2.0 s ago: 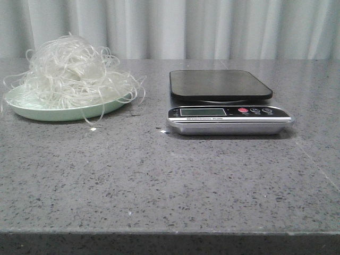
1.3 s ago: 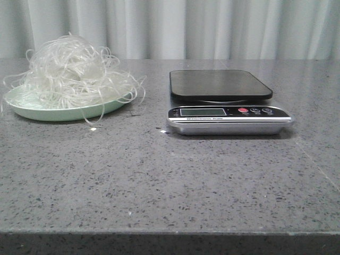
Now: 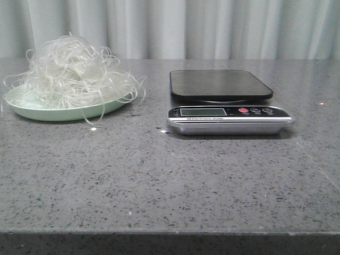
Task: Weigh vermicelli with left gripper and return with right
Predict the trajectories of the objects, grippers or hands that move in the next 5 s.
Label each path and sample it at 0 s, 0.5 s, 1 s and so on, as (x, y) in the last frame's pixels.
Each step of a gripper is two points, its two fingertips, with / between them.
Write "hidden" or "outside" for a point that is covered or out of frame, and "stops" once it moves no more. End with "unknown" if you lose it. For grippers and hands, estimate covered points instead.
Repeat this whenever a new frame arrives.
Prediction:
white vermicelli bundle: (74, 76) (74, 76) (74, 76) (74, 76) (75, 79) (77, 80) (81, 48) hidden (219, 40) (218, 55) (218, 62)
left gripper: outside outside outside (40, 27)/(66, 22) (55, 61)/(80, 58) (66, 73)/(77, 70) (71, 31)/(79, 28) outside (207, 10)/(215, 6) (208, 30)/(216, 26) (196, 35)/(215, 32)

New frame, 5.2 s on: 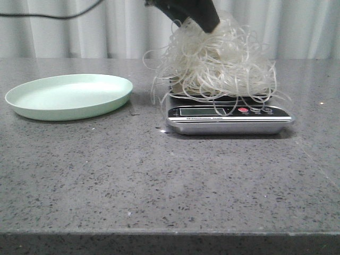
right gripper: outside outside outside outside outside outside outside outside (187, 35)/(233, 29) (189, 55)/(228, 47) (196, 54)/(221, 48)

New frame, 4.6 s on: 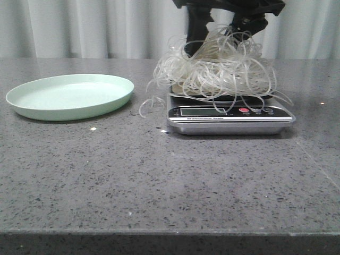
white vermicelli bundle: (217, 67) (217, 67) (204, 25) (179, 11) (137, 35) (96, 59) (72, 73) stops
right gripper: (190, 56)/(227, 49) (197, 54)/(220, 48) outside outside outside outside (51, 36)/(86, 40) outside outside outside outside

